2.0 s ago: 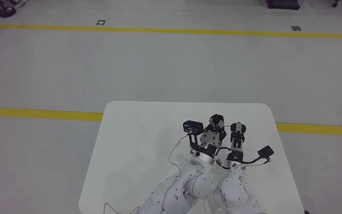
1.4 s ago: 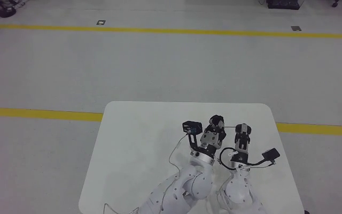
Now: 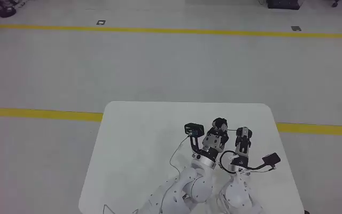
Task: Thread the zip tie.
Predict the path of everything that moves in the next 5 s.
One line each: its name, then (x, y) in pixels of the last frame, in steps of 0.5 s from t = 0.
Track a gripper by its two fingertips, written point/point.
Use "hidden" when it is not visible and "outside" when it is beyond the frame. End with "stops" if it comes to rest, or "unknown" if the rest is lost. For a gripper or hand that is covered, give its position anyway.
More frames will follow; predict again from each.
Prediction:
right gripper: (245, 129)/(244, 132) (248, 131)/(246, 133) (250, 133)/(248, 135) (249, 134)/(247, 136) (248, 134)/(246, 137) (247, 135)/(246, 137) (247, 135)/(245, 137) stops

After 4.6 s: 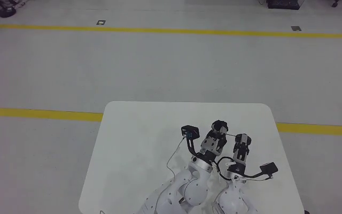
left gripper: (224, 132)/(222, 130) (224, 132)/(222, 130) (224, 132)/(222, 130) (224, 132)/(222, 130) (223, 132)/(221, 130) (223, 133)/(222, 130) (223, 133)/(222, 130) (223, 133)/(221, 130) (217, 129)/(215, 127) stops

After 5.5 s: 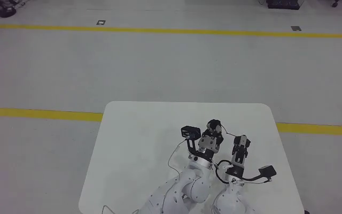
left gripper: (219, 130)/(217, 127) (220, 131)/(218, 128) (223, 133)/(221, 131) (226, 134)/(224, 132) stops
right gripper: (244, 136)/(242, 141) (243, 138)/(242, 141) (243, 139)/(242, 141) (242, 139)/(241, 142) (240, 139)/(239, 142) (238, 139)/(237, 142) stops

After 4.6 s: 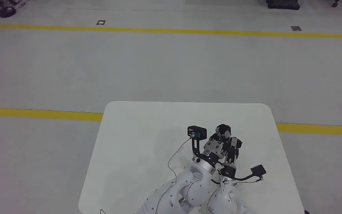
left gripper: (228, 136)/(226, 133) (226, 135)/(224, 132) (226, 136)/(224, 133) (225, 136)/(223, 133) (223, 134)/(221, 132) (219, 133)/(217, 130) (222, 135)/(220, 132) (225, 137)/(222, 134) stops

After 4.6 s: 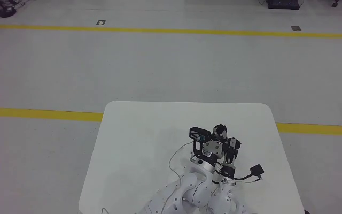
black zip tie: (229, 139) (231, 140) (233, 142) (235, 143) (228, 138) (221, 133) stops
left gripper: (225, 136)/(223, 133) (225, 136)/(223, 133) (226, 136)/(224, 133) (226, 136)/(224, 133) (219, 132)/(217, 130) (212, 128)/(210, 126) (208, 126)/(206, 124) (208, 126)/(206, 124) (208, 126)/(206, 124) (208, 126)/(206, 124) (211, 127)/(209, 125)
right gripper: (234, 140)/(233, 142) (233, 139)/(232, 143) (233, 137)/(232, 143) (232, 136)/(231, 144) (234, 136)/(233, 144) (236, 136)/(235, 143) (237, 135)/(235, 142) (235, 133)/(233, 138) (234, 132)/(232, 136) (232, 133)/(231, 135) (230, 133)/(230, 136)

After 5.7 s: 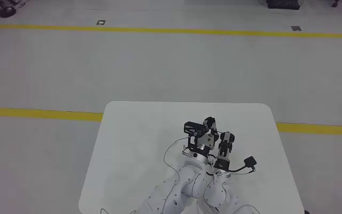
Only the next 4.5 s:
left gripper: (215, 129)/(213, 127) (215, 129)/(212, 127) (214, 129)/(212, 127) (213, 128)/(211, 126) (217, 130)/(215, 128) (220, 133)/(218, 131) stops

